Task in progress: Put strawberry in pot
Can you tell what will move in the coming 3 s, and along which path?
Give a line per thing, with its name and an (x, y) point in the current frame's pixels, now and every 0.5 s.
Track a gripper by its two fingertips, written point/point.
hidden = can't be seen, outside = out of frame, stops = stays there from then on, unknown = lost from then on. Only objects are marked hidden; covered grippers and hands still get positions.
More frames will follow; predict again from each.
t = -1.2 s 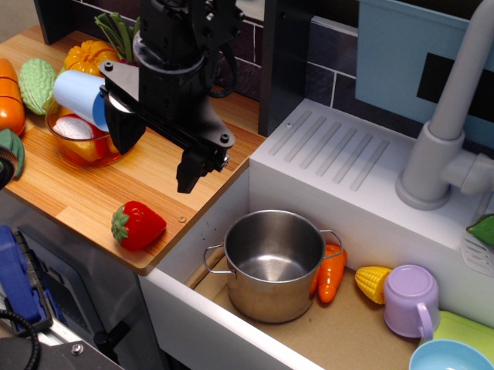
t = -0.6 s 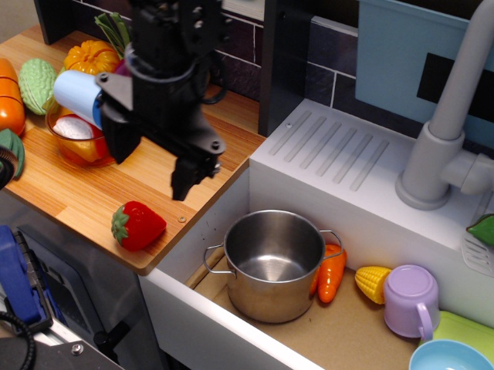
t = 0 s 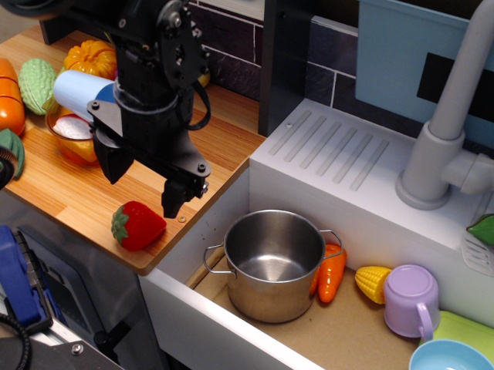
red toy strawberry: (138, 226) (138, 226) (136, 224) (135, 224) (187, 210) (238, 208) (271, 234)
black robot gripper: (113, 183)/(170, 217) (105, 198)/(158, 231) (103, 208)/(154, 240) (106, 220)/(151, 247) (160, 205)/(203, 235) (213, 201)/(254, 235) (237, 203)/(278, 240)

